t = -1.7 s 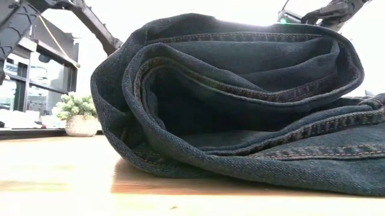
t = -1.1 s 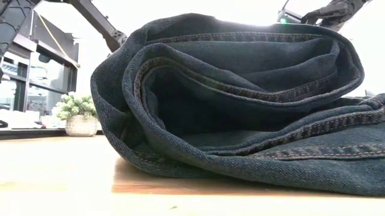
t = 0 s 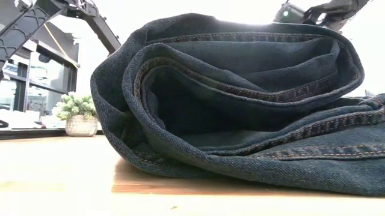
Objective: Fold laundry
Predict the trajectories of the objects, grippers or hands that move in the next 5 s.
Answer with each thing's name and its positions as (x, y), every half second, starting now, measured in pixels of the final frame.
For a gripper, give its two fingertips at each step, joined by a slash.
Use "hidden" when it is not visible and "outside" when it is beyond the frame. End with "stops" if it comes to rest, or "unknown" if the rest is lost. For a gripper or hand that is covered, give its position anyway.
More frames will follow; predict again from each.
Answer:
left gripper: (165, 120)/(174, 111) (167, 120)/(175, 112) (168, 120)/(176, 112) (169, 120)/(177, 112) (172, 120)/(178, 113) (175, 119)/(180, 114) (181, 115)/(184, 112) (189, 106)/(192, 104) (196, 73)/(199, 71) (203, 19)/(206, 17) outside
right gripper: (283, 73)/(298, 78) (281, 78)/(294, 85) (280, 84)/(290, 93) (274, 107)/(281, 116) (269, 113)/(274, 121) (262, 115)/(266, 120) (254, 112)/(257, 115) (247, 102)/(249, 105) (238, 69)/(241, 72) (232, 17)/(234, 20) outside

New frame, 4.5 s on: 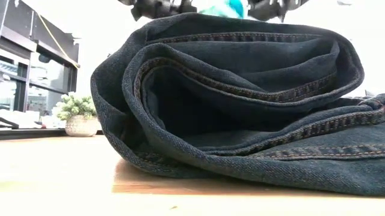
olive green garment: hidden (233, 22) (243, 18) (257, 25) (262, 36) (262, 41) (262, 45) stops
turquoise garment: (223, 19) hidden hidden (211, 1) (217, 9) (235, 15) (254, 21) (265, 25) stops
left gripper: (203, 19)/(206, 17) outside (183, 15)/(187, 12) (168, 28)/(172, 24) (160, 37)/(165, 32) (134, 42)/(141, 35) (108, 46)/(118, 37) (100, 52)/(112, 43) (121, 62)/(133, 54) (142, 71)/(154, 66) (149, 86)/(161, 81)
right gripper: (232, 17)/(234, 20) outside outside outside (283, 24)/(288, 29) (292, 27)/(301, 32) (301, 30)/(314, 35) (302, 37)/(317, 43) (290, 52)/(305, 56) (278, 66)/(293, 70) (274, 74)/(289, 77)

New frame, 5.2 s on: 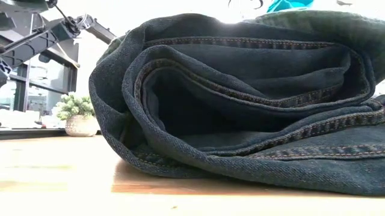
left gripper: (147, 93)/(159, 88) (145, 84)/(157, 79) (144, 79)/(156, 74) (143, 77)/(155, 73) (143, 77)/(155, 73) (141, 78)/(153, 74) (141, 78)/(153, 74) (141, 78)/(153, 74) (141, 78)/(153, 74) (140, 79)/(152, 75) (135, 81)/(147, 77)
right gripper: (274, 75)/(289, 78) (280, 71)/(295, 74) (290, 68)/(304, 71) (301, 66)/(314, 69) (304, 66)/(317, 69) (307, 69)/(319, 72) (307, 69)/(319, 72) (307, 69)/(319, 72) (307, 69)/(319, 72) (307, 71)/(318, 73) (306, 72)/(314, 74)

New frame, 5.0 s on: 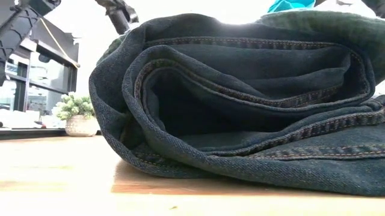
folded blue jeans: (244, 108) (244, 108) (244, 108) (244, 108) (245, 107) (235, 102) (208, 105) (192, 108) stops
turquoise garment: (265, 25) (265, 25) (265, 25) (265, 25) (271, 19) hidden hidden hidden hidden hidden hidden
left gripper: (135, 81)/(147, 77) (124, 81)/(133, 78) (112, 81)/(119, 79) (96, 79)/(102, 77) (90, 74)/(96, 72) outside outside outside outside outside outside
right gripper: (306, 72)/(314, 74) (307, 72)/(314, 74) (309, 72)/(314, 74) (311, 70)/(316, 71) (316, 65)/(321, 67) outside outside outside outside outside outside

